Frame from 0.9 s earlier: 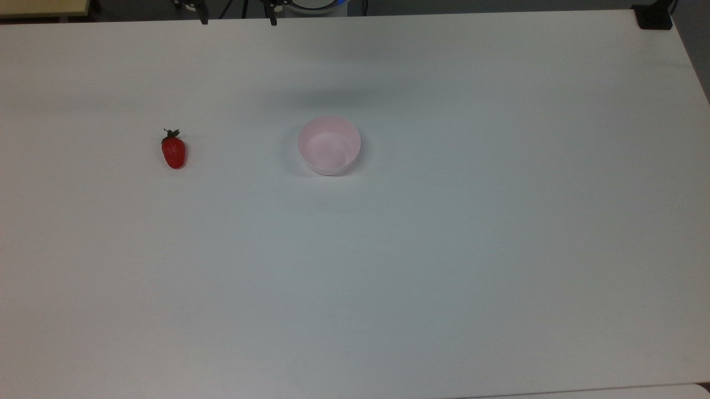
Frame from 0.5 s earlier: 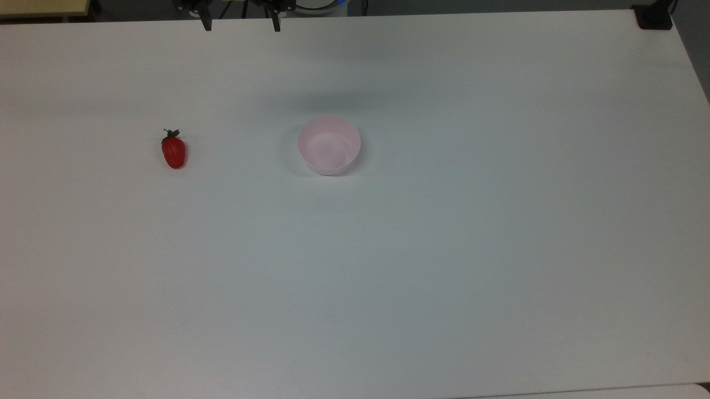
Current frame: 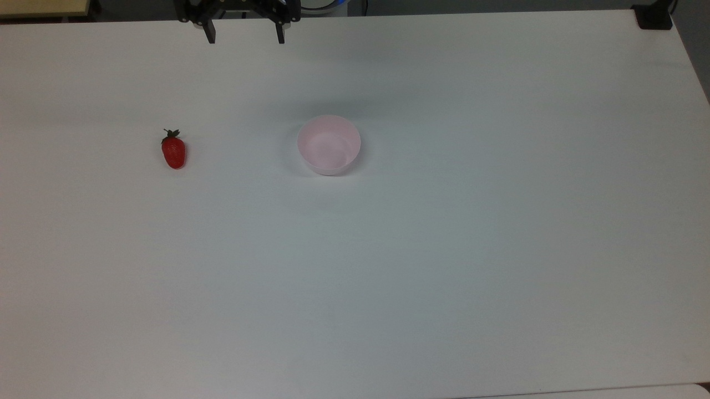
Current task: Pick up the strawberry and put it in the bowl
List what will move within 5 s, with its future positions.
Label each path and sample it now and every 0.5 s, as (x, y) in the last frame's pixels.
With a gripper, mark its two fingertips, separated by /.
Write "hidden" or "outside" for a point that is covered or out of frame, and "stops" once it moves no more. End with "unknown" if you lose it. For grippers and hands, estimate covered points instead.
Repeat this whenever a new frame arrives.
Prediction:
red strawberry: (174, 151) (174, 151) (174, 151) (174, 151) (171, 151) (171, 152) (171, 153) (167, 151) (189, 148) (280, 146) (339, 144)
gripper: (216, 38)/(279, 39) (220, 36)/(283, 36) (194, 80)/(253, 82) (122, 105)/(175, 106) (137, 144)/(183, 143) (142, 150)/(186, 149) (157, 156)/(186, 155) (160, 156)/(181, 156) (168, 152)/(191, 151) (272, 154)/(297, 151) (325, 147)/(350, 144)

